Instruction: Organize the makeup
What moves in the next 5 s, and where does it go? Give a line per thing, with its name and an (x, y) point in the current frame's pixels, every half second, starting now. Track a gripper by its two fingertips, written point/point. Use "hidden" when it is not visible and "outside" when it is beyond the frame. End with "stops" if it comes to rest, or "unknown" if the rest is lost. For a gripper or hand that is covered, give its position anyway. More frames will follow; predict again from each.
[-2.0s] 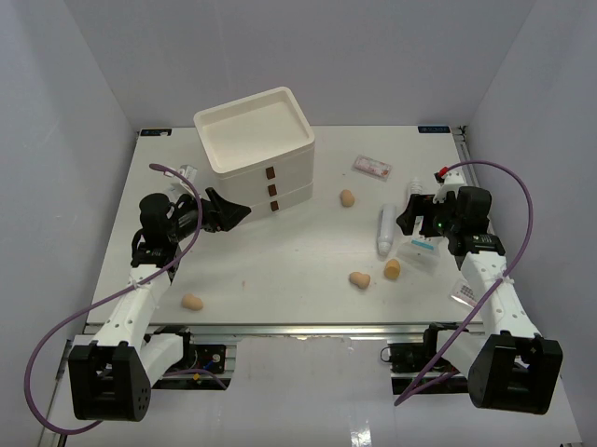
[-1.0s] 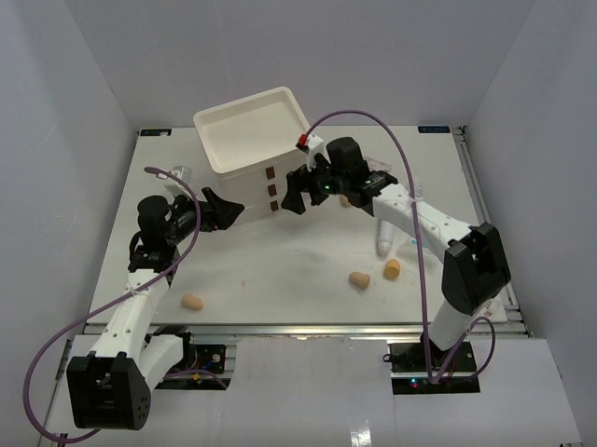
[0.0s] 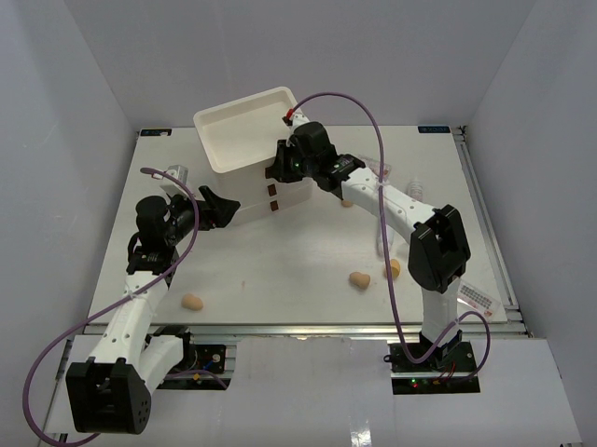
robot's left gripper: (216, 203)/(238, 202) (216, 203)/(238, 203) (216, 204)/(238, 203) (216, 204)/(238, 203) (216, 204)/(238, 203) (216, 204)/(238, 203) (214, 201)/(237, 202) (191, 198)/(217, 195) stops
robot's right gripper: (270, 173)/(272, 173) (275, 181)/(275, 181) (267, 186)/(286, 180) (261, 176)/(275, 171) (271, 175)/(271, 175) (280, 187)/(280, 187) (285, 205)/(293, 201) (263, 181)/(283, 174) (270, 186)/(278, 183) (276, 184)/(277, 184) (270, 190)/(286, 184)

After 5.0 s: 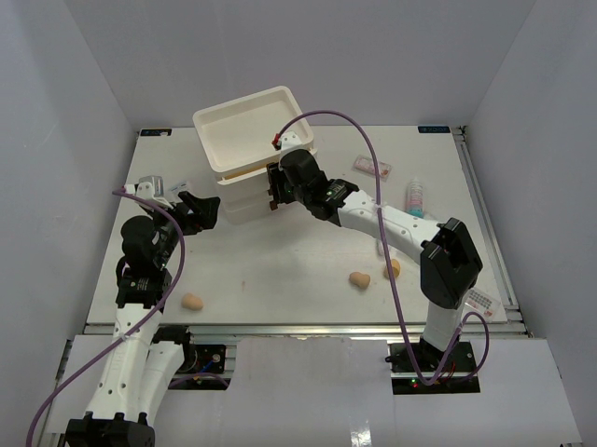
white top drawer with brown handle: (264, 160) (266, 164) (268, 169) (271, 173) (274, 180) (277, 186) stops
peach gourd-shaped makeup sponge: (192, 302) (192, 302) (192, 302) (192, 302) (192, 302) (192, 302) (192, 302) (192, 301) (194, 300) (207, 245) (257, 191)
robot's left gripper: (191, 201)/(217, 197) (191, 201)/(217, 198) (191, 201)/(218, 198) (192, 202)/(218, 198) (203, 221)/(224, 210) (193, 246)/(210, 224) (188, 272)/(192, 265) (187, 300)/(198, 281) (196, 304)/(198, 301) (216, 246)/(216, 246) (261, 189)/(261, 189)
robot's right gripper: (271, 189)/(285, 184) (265, 181)/(281, 176) (274, 180)/(274, 179) (286, 198)/(287, 198) (275, 221)/(298, 203) (291, 266)/(291, 230) (320, 265)/(319, 234) (320, 265)/(320, 233) (323, 260)/(323, 229) (329, 253)/(331, 222) (331, 251)/(335, 223)

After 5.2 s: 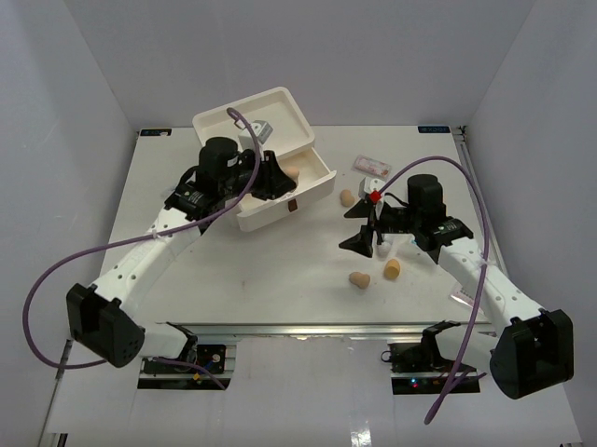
peach gourd-shaped makeup sponge: (290, 176) (309, 179) stops
peach gourd-shaped makeup sponge: (359, 279) (359, 279) (359, 279) (360, 279) (357, 267) (334, 204) (308, 162) (302, 165) stops
robot's left gripper: (288, 181)/(294, 183) (275, 169)/(296, 174) (224, 195)/(252, 203) (204, 206)/(235, 210) stops
robot's right gripper: (338, 244)/(344, 216) (345, 244)/(351, 215) (351, 274)/(352, 247) (351, 280)/(353, 266) (353, 269)/(353, 267) (325, 196)/(325, 195) (299, 148)/(301, 145) (306, 156)/(316, 140) (350, 162)/(365, 156) (349, 190)/(362, 190) (345, 198)/(351, 198)

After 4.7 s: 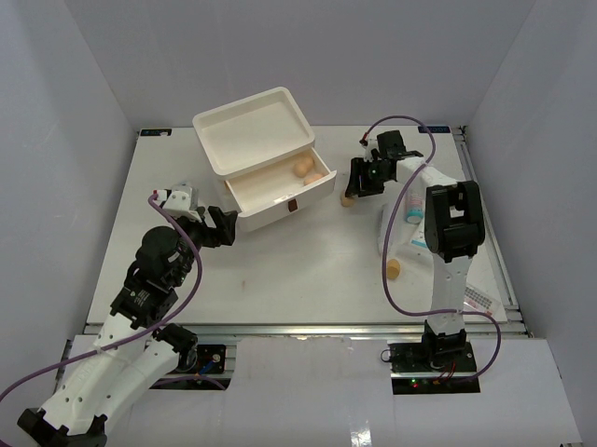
peach egg-shaped makeup sponge: (347, 197) (347, 196) (363, 164) (301, 175) (267, 193) (259, 201) (257, 202) (256, 202) (254, 203) stops
orange flat-ended makeup sponge: (392, 269) (392, 269) (392, 269) (392, 269) (392, 269) (392, 269) (392, 269) (392, 268) (372, 241) (304, 193) (275, 180)
robot's right gripper: (346, 195)/(359, 195) (348, 198)/(349, 198) (370, 161)/(371, 160) (296, 168)/(296, 167) (287, 188)/(295, 167) (359, 234)/(359, 211) (392, 274)/(387, 254) (392, 273)/(390, 262) (380, 262)/(380, 260) (308, 192)/(307, 191) (270, 170)/(272, 163)

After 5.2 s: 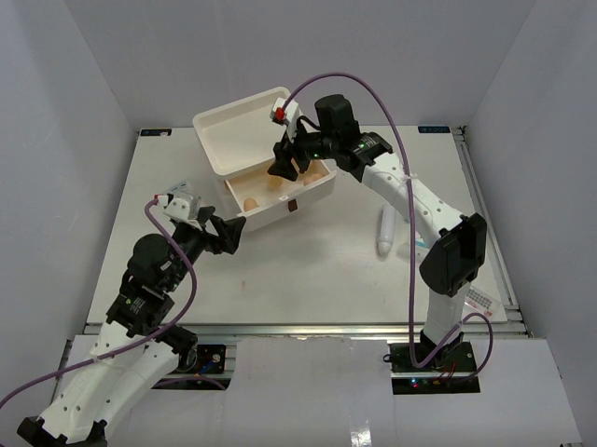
white top drawer with brown handle: (277, 186) (277, 186) (277, 186) (277, 186) (270, 179) (258, 152) (258, 152) (259, 152) (259, 152) (261, 153) (265, 157)
robot's left gripper: (216, 206)/(244, 216) (225, 205)/(240, 209) (214, 162)/(230, 160) (206, 165)/(222, 158) (206, 159)/(216, 154) (207, 157)/(217, 153) (208, 157)/(217, 153) stops
robot's right gripper: (268, 171)/(275, 154) (302, 207)/(298, 185) (312, 241)/(310, 238) (300, 228)/(299, 225) (283, 212)/(283, 210) (257, 172)/(258, 169) (272, 184)/(276, 176) (269, 193)/(284, 185) (267, 189)/(281, 185) (271, 188)/(272, 188) (276, 199)/(277, 199)

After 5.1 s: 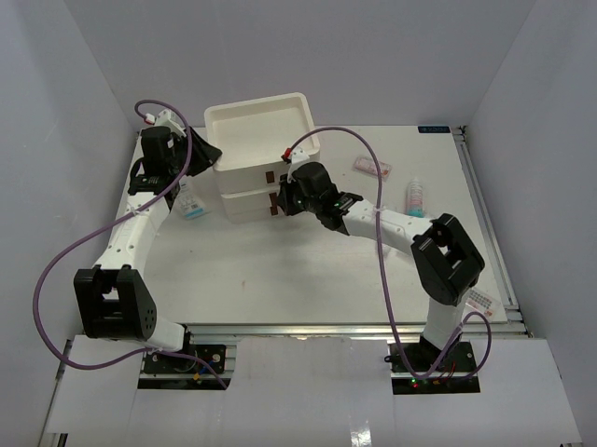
robot's left gripper: (213, 157)/(222, 153) (214, 157)/(222, 153) (215, 158)/(223, 154) (216, 161)/(224, 156) (217, 161)/(225, 156) (219, 160)/(226, 156) (209, 169)/(229, 159) (212, 189)/(227, 188) (261, 215)/(273, 214) (270, 213)/(291, 210) (272, 195)/(277, 194)
robot's right gripper: (277, 201)/(278, 200) (277, 212)/(280, 210) (259, 214)/(278, 204) (269, 206)/(285, 200) (278, 205)/(278, 205) (278, 222)/(278, 222) (265, 252)/(262, 221) (298, 188)/(293, 155) (293, 174)/(292, 158) (292, 166)/(292, 159) (290, 164)/(291, 157)

